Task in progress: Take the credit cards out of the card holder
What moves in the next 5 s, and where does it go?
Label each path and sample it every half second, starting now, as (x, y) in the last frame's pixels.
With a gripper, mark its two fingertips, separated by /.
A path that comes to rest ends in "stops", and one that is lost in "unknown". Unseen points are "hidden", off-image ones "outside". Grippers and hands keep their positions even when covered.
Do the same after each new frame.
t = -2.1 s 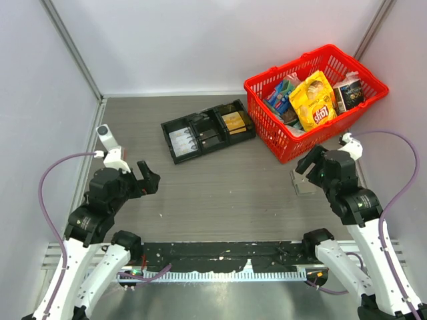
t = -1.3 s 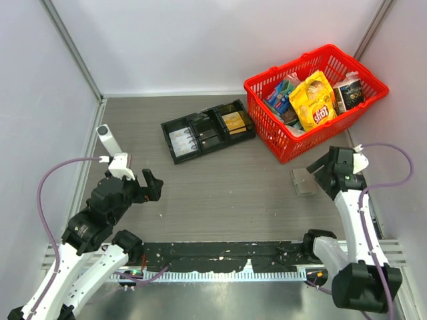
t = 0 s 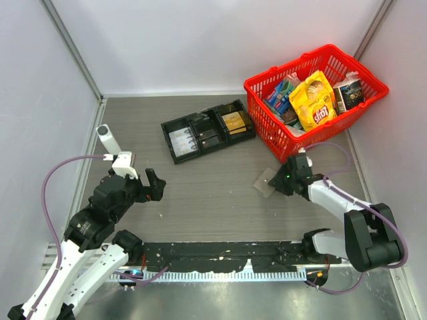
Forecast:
grey card holder: (266, 183) (221, 191) (221, 191) (219, 191) (217, 191) (216, 191) (216, 191) (216, 191) (218, 192) (222, 195) (222, 196)
robot's left gripper: (142, 180)/(165, 180) (144, 180)/(167, 181) (171, 187)/(190, 186) (190, 193)/(207, 191) (208, 184)/(221, 185) (210, 188)/(219, 190) (213, 188)/(217, 189) (211, 186)/(211, 186) (196, 192)/(196, 192) (200, 198)/(200, 198) (200, 199)/(200, 199)
robot's right gripper: (270, 184)/(276, 188) (226, 190)/(235, 193) (230, 191)/(240, 194) (224, 190)/(230, 193) (226, 192)/(226, 192) (225, 192)/(225, 192) (225, 192)/(225, 192) (224, 192)/(225, 192) (224, 188)/(230, 189) (216, 191)/(232, 186) (212, 197)/(228, 189)

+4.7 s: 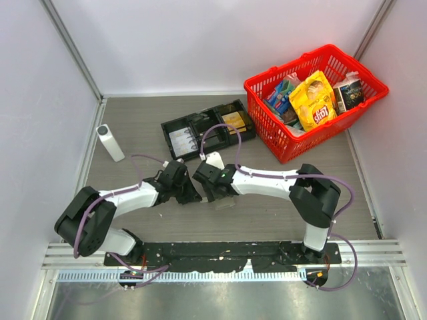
robot's left gripper: (201, 198)/(201, 198) (200, 198)/(200, 198) (198, 200)/(198, 200) (195, 202)/(195, 202) (195, 202)/(195, 202) (194, 202)/(194, 202) (194, 203)/(194, 203) (195, 195)/(195, 195) (194, 195)/(194, 195) (193, 195)/(193, 195) (190, 196)/(190, 196)
robot's right gripper: (214, 195)/(230, 189) (213, 197)/(229, 189) (217, 191)/(233, 184) (236, 190)/(252, 185) (224, 183)/(239, 179) (231, 186)/(247, 183) (235, 180)/(251, 177) (208, 177)/(220, 173) (204, 190)/(214, 187) (206, 196)/(219, 193) (217, 191)/(230, 187)

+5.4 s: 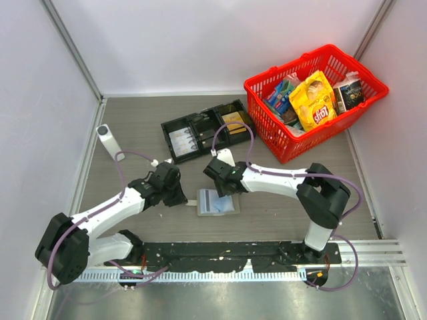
grey card holder: (218, 203) (213, 202) (209, 202) (207, 203) stops
robot's left gripper: (186, 200)/(186, 200) (176, 197)/(182, 195) (183, 184)/(186, 183) (187, 199)/(187, 199) (181, 205)/(181, 205) (182, 204)/(182, 204) (189, 196)/(189, 195) (176, 195)/(180, 194) (180, 194)/(185, 193) (183, 197)/(189, 195) (186, 195)/(186, 195)
robot's right gripper: (226, 190)/(238, 186) (233, 192)/(246, 187) (210, 180)/(222, 175) (195, 193)/(205, 190) (193, 198)/(207, 193) (199, 198)/(211, 193) stops

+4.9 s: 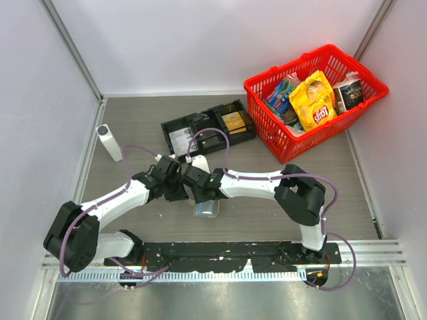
robot's left gripper: (187, 197)/(187, 197) (182, 191)/(182, 191) (181, 189)/(181, 189) (181, 189)/(181, 189) (182, 189)/(182, 189) (180, 193)/(180, 193) (174, 204)/(174, 204) (174, 190)/(183, 186) (184, 200)/(190, 197) (186, 201)/(191, 199) (185, 203)/(190, 200)
robot's right gripper: (200, 197)/(209, 193) (202, 195)/(212, 191) (219, 198)/(228, 194) (213, 187)/(224, 184) (194, 195)/(209, 191) (194, 200)/(208, 197) (200, 199)/(209, 198) stops

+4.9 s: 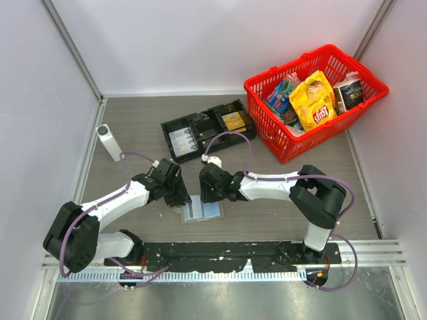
white credit card: (194, 207) (195, 207) (197, 206) (202, 205) (209, 205) stops
robot's left gripper: (185, 203)/(190, 200) (187, 202)/(192, 200) (193, 199)/(197, 197) (209, 196)/(214, 194) (212, 191)/(217, 189) (200, 197)/(206, 195) (202, 200)/(208, 198) (200, 201)/(205, 199) stops
robot's right gripper: (203, 198)/(209, 197) (203, 198)/(209, 197) (207, 196)/(215, 194) (225, 185)/(234, 184) (221, 189)/(229, 188) (214, 197)/(218, 197) (216, 199)/(220, 199) (215, 199)/(219, 199) (214, 196)/(218, 196) (216, 193)/(221, 193) (209, 195)/(209, 195)

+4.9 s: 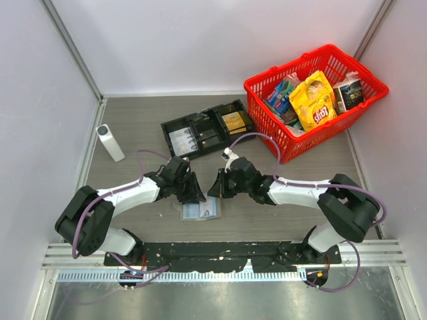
robot's left gripper: (199, 201)/(205, 199) (199, 201)/(205, 199) (200, 202)/(205, 199) (198, 201)/(204, 199) (189, 201)/(196, 198) (188, 198)/(196, 196) (191, 202)/(199, 200) (194, 205)/(201, 202) (196, 206)/(202, 203) (196, 206)/(200, 203) (193, 204)/(197, 202)
robot's right gripper: (209, 194)/(209, 193) (212, 202)/(212, 202) stops

